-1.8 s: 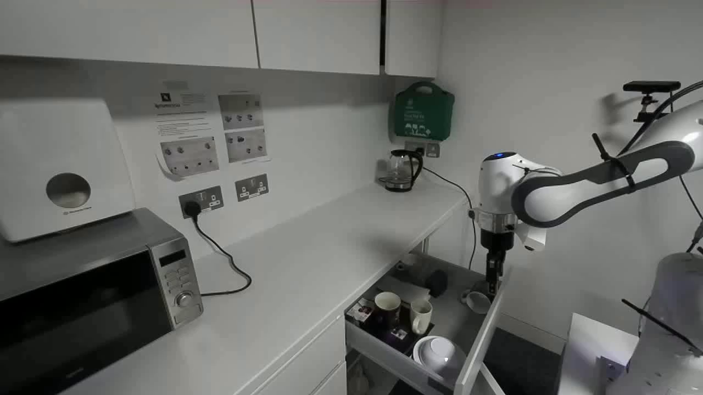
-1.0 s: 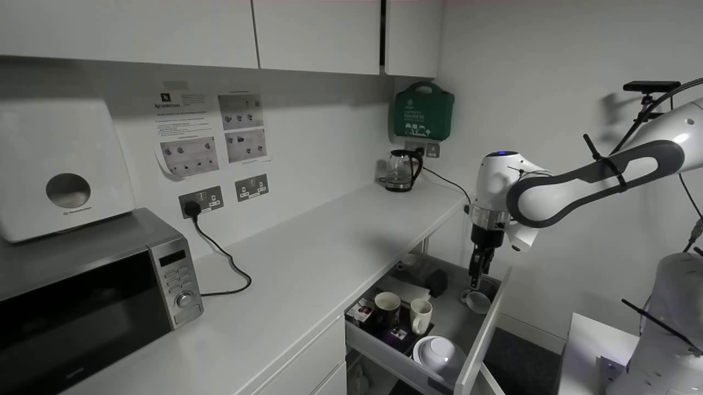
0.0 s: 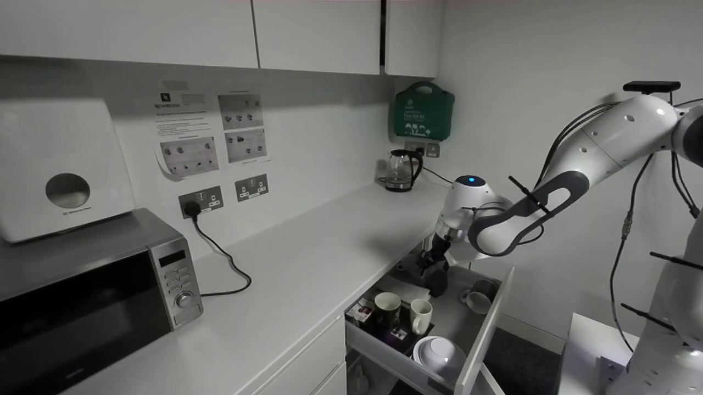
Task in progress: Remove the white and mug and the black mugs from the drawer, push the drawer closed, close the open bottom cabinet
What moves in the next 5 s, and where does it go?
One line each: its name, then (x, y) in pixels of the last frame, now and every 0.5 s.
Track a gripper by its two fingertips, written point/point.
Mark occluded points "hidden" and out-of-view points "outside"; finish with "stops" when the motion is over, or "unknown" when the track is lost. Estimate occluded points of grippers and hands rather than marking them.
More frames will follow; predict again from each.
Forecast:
gripper: (443, 270)/(421, 275) (435, 273)/(412, 278) (429, 281)/(406, 287) (431, 282)/(408, 287) (439, 287)/(416, 290) (439, 287)/(416, 290) (439, 287)/(416, 290) (441, 288)/(418, 292) (444, 295)/(421, 299) stops

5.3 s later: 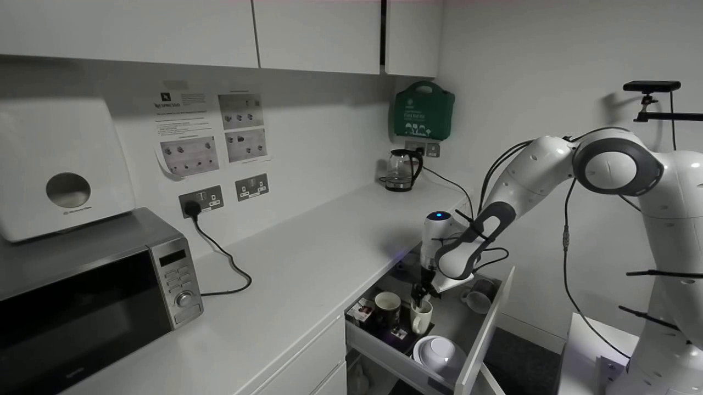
white mug: (421, 316) (418, 315) (416, 314) (415, 311) (420, 306) (430, 295) (434, 282) (430, 270) (419, 258) (407, 246) (400, 241)
gripper: (438, 298)/(419, 306) (431, 300)/(417, 306) (424, 303)/(421, 305) (422, 302)/(421, 303) (428, 297)/(426, 298) (439, 287)/(437, 287) (441, 272)/(440, 273) (440, 261)/(438, 261) (430, 248)/(429, 249) (417, 236)/(416, 237) (406, 230)/(405, 231)

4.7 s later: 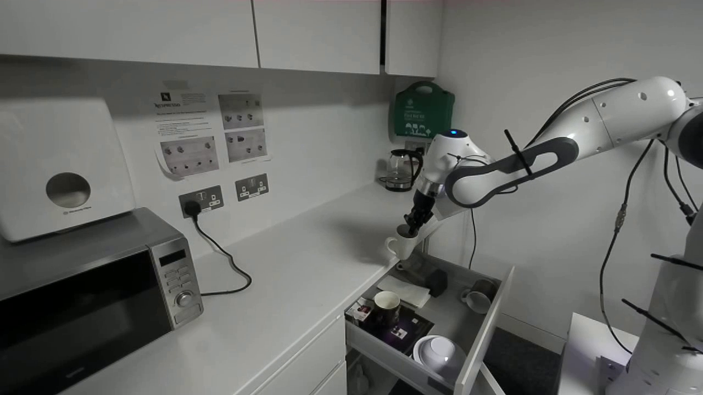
white mug: (403, 242) (398, 241) (394, 239) (395, 240) (395, 242) (393, 243) (389, 241) (382, 237) (373, 234) (366, 235) (365, 242)
gripper: (413, 233)/(411, 234) (404, 231)/(403, 231) (403, 231)/(402, 232) (403, 231)/(402, 232) (404, 233)/(402, 234) (403, 235)/(401, 236) (399, 231)/(398, 232) (392, 228)/(390, 229) (383, 225)/(381, 226) (375, 226)/(373, 226) (373, 232)/(371, 233)

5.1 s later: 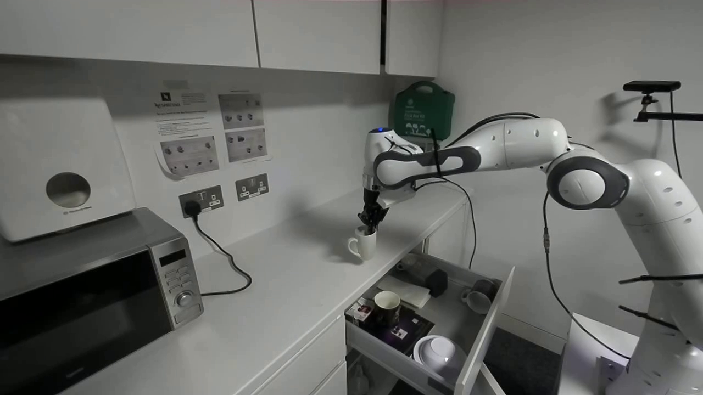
gripper: (373, 233)/(372, 234) (371, 239)/(369, 240) (371, 243)/(370, 243) (372, 244)/(370, 245) (378, 238)/(365, 244) (381, 229)/(363, 235) (395, 227)/(377, 233) (413, 233)/(394, 237) (433, 257)/(413, 262) (438, 273)/(418, 279) (438, 273)/(418, 280)

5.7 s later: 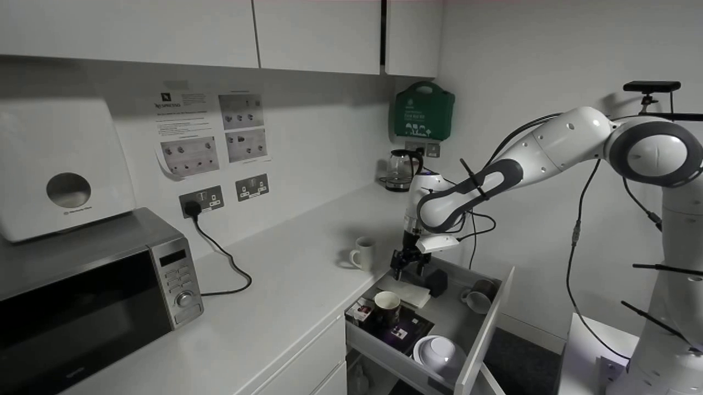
gripper: (418, 275)/(397, 280) (410, 277)/(389, 282) (405, 279)/(385, 283) (406, 282)/(386, 286) (409, 285)/(389, 289) (411, 288)/(391, 292) (410, 292)/(389, 293) (413, 295)/(391, 293) (416, 293)/(393, 288) (419, 295)/(395, 291) (417, 301)/(394, 297)

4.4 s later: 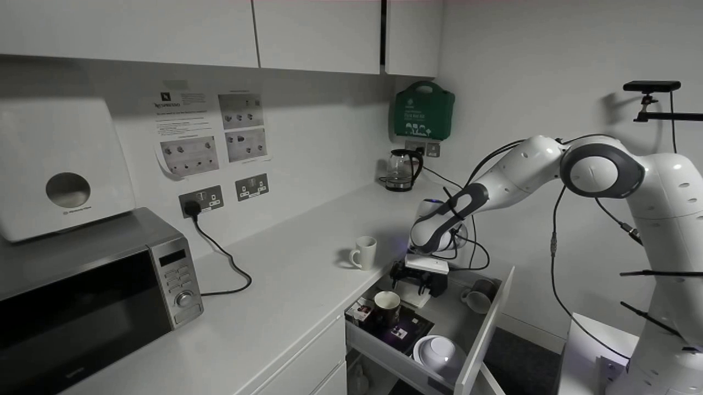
black mug: (386, 308) (386, 308) (386, 308) (386, 308) (386, 308) (386, 308) (386, 308) (388, 308) (394, 305) (405, 300) (421, 294)
gripper: (418, 294)/(395, 289) (418, 300)/(394, 296) (417, 302)/(393, 299) (413, 300)/(389, 296) (407, 297)/(384, 294) (409, 300)/(386, 297) (407, 303)/(390, 301) (400, 303)/(396, 303) (402, 302)/(400, 301) (417, 295)/(415, 295) (434, 289)/(432, 289)

